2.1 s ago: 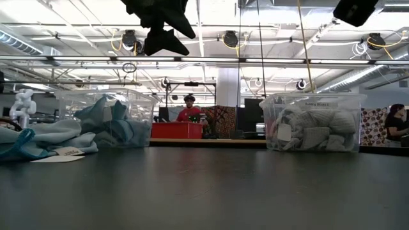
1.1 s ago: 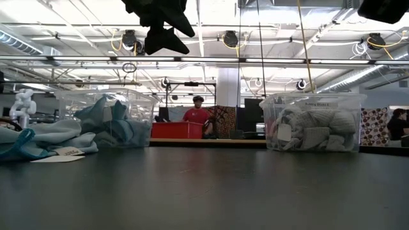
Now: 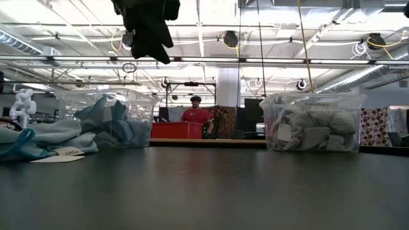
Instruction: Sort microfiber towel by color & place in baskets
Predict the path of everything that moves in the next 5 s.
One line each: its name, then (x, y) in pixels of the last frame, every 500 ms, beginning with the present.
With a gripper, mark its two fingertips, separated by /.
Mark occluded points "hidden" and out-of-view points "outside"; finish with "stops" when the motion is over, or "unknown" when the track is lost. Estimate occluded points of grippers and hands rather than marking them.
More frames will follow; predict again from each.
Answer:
robot's left gripper: (168, 63)/(170, 47) (168, 61)/(170, 45) (170, 57)/(171, 40) (172, 57)/(174, 40) (176, 62)/(178, 46) (180, 71)/(182, 55) (182, 70)/(184, 53) (182, 70)/(184, 53) (185, 67)/(187, 50) (188, 64)/(190, 45) (198, 56)/(200, 37)

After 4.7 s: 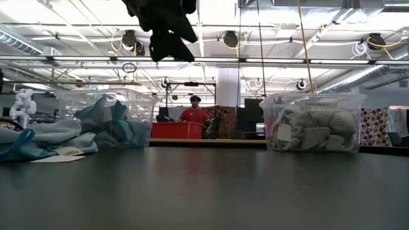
blue microfiber towel: hidden (393, 99) (367, 114) (351, 117) (324, 97) (290, 56) (270, 29) (261, 12) (246, 12) (242, 12) (221, 14)
robot's left gripper: (192, 61)/(193, 42) (199, 56)/(201, 38) (199, 57)/(199, 40) (200, 58)/(200, 42) (200, 59)/(201, 44) (210, 50)/(213, 36) (238, 3)/outside outside outside outside outside
robot's right gripper: outside outside (405, 143)/(402, 143) (369, 140)/(367, 140) (333, 120)/(332, 120) (297, 83)/(297, 83) (268, 35)/(268, 36) (260, 18)/(260, 19) (244, 16)/(245, 17) (240, 18)/(240, 19) (239, 15)/(240, 22)

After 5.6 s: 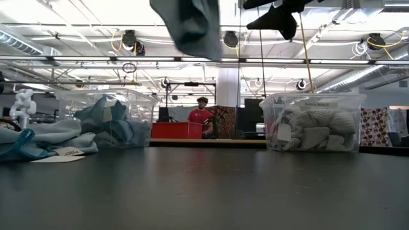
blue microfiber towel: (190, 18) (148, 22) (124, 32) (112, 47) (99, 61) (97, 76) (99, 88) (99, 98) (99, 106) stops
robot's left gripper: outside outside (122, 14)/(122, 14) (108, 27)/(109, 27) (103, 46)/(104, 47) (111, 58)/(111, 58) (113, 82)/(114, 83) (116, 100)/(117, 101) (115, 107)/(115, 107) (112, 107)/(115, 107) (113, 94)/(121, 93)
robot's right gripper: (243, 20)/(246, 38) (246, 26)/(248, 42) (249, 32)/(251, 47) (253, 38)/(255, 52) (254, 37)/(255, 51) (256, 36)/(257, 52) (257, 34)/(258, 51) (262, 38)/(263, 54) stops

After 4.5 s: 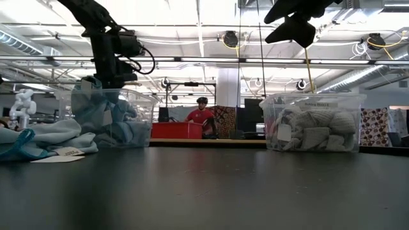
robot's left gripper: (112, 107)/(115, 107) (113, 94)/(121, 93) (103, 85)/(110, 83) (108, 100)/(112, 100) (111, 116)/(114, 116) (113, 121)/(117, 121) (113, 119)/(119, 118) (117, 98)/(123, 96) (121, 69)/(127, 65) (123, 61)/(128, 56) (122, 61)/(128, 56)
robot's right gripper: (264, 37)/(265, 53) (264, 37)/(265, 53) (264, 37)/(265, 53) (264, 36)/(265, 53) (268, 37)/(268, 54) (268, 37)/(269, 54) (270, 39)/(270, 56) (274, 33)/(272, 49) (286, 30)/(282, 45) (296, 6)/(291, 26) (320, 13)/(306, 28)

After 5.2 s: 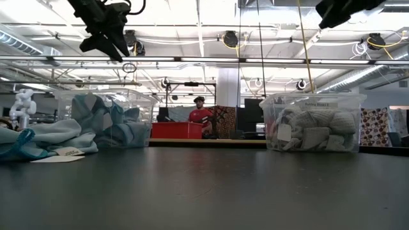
robot's right gripper: (340, 29)/(320, 39) (349, 38)/(325, 44) (353, 64)/(330, 68) (348, 43)/(326, 50) (345, 39)/(324, 46) (339, 28)/(319, 38) (329, 32)/(311, 43) (314, 35)/(299, 47) (330, 65)/(311, 78) (362, 78)/(333, 88) (355, 67)/(326, 79)

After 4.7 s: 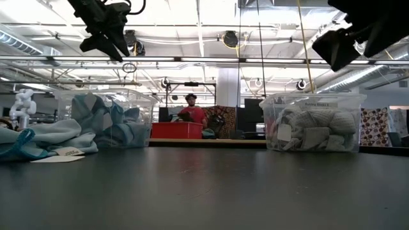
blue microfiber towel: (42, 141) (42, 141) (42, 141) (42, 141) (42, 141) (42, 141) (42, 141) (44, 141) (46, 142) (53, 137) (64, 128)
robot's left gripper: (122, 61)/(128, 56) (122, 61)/(128, 56) (122, 61)/(128, 56) (122, 61)/(128, 56) (127, 59)/(133, 54) (101, 62)/(100, 54) (76, 67)/(61, 50) (57, 103)/(33, 95) (55, 151)/(39, 154) (58, 159)/(57, 159) (98, 99)/(97, 99)
robot's right gripper: (364, 77)/(334, 87) (345, 53)/(317, 67) outside/(274, 29) outside/(256, 7) outside outside outside/(229, 9) outside/(239, 21) stops

